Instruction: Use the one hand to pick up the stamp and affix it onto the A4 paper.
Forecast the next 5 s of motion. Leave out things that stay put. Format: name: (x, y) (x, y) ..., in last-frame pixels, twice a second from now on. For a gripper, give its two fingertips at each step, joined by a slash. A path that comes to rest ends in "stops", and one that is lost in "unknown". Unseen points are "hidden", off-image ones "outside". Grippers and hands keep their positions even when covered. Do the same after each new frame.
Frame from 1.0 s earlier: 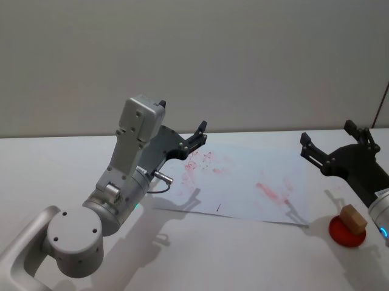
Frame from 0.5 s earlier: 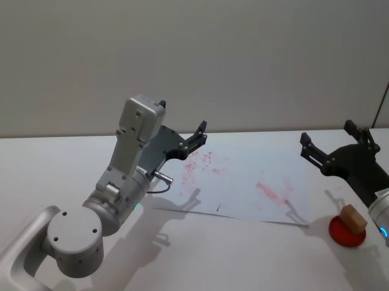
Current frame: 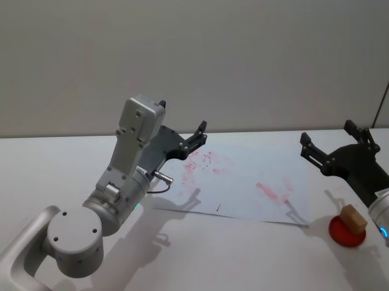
wooden stamp: (353, 220) (353, 220) (353, 220) (353, 220) (353, 220) (353, 220) (353, 220) (352, 219) (339, 203) (306, 180) (286, 185)
robot's right gripper: (303, 139)/(344, 126) (315, 145)/(357, 133) (348, 174)/outside (350, 204)/outside (345, 225)/(383, 208) (335, 227)/(370, 209) (336, 224)/(360, 211) (344, 220)/(352, 216) (335, 208)/(343, 204) (298, 178)/(306, 174) (278, 184)/(286, 180)

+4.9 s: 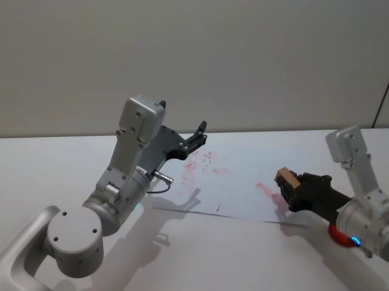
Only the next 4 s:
wooden stamp: (288, 182) (280, 196) (283, 202) (283, 204) (282, 168) (307, 162) (341, 186) (352, 206) (356, 221)
robot's right gripper: (280, 182)/(288, 178) (273, 196)/(280, 192) (275, 205)/(282, 201) (277, 206)/(284, 202) (267, 168)/(275, 165) (299, 155)/(307, 153) (335, 187)/(343, 185) (344, 207)/(353, 204) (348, 222)/(357, 218)

